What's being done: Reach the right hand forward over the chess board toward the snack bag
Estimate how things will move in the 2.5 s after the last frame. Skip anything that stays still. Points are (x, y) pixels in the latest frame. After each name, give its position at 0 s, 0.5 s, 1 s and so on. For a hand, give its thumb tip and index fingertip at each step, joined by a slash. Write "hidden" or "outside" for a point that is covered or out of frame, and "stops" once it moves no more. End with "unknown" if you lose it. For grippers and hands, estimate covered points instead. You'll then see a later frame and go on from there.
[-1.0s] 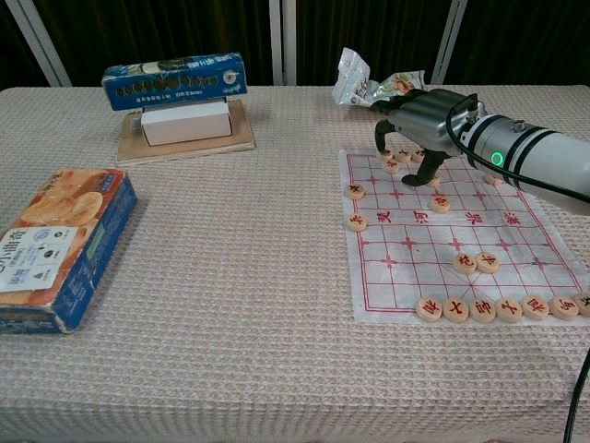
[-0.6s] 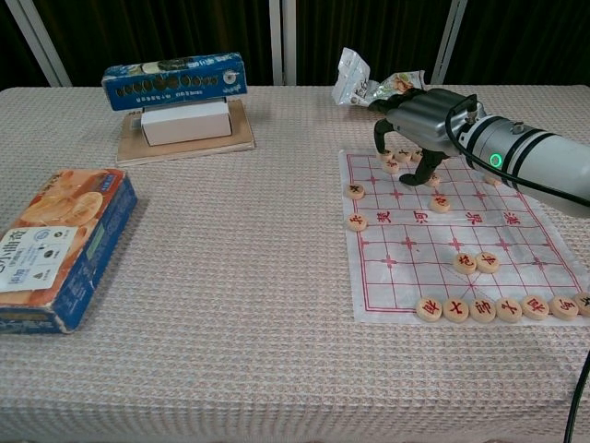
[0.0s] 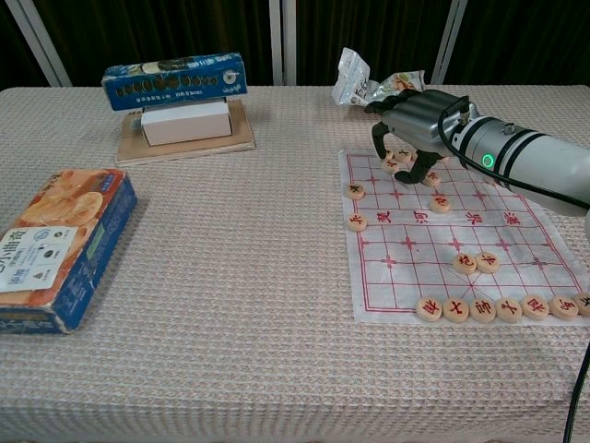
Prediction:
round wooden chess piece with red character: (391, 166) (391, 162) (387, 152) stops
right robot hand: (396, 175)/(383, 157) (392, 173)/(382, 156) (388, 161)/(379, 144) (385, 154)/(379, 138) (390, 155)/(375, 126) (393, 154)/(365, 106)

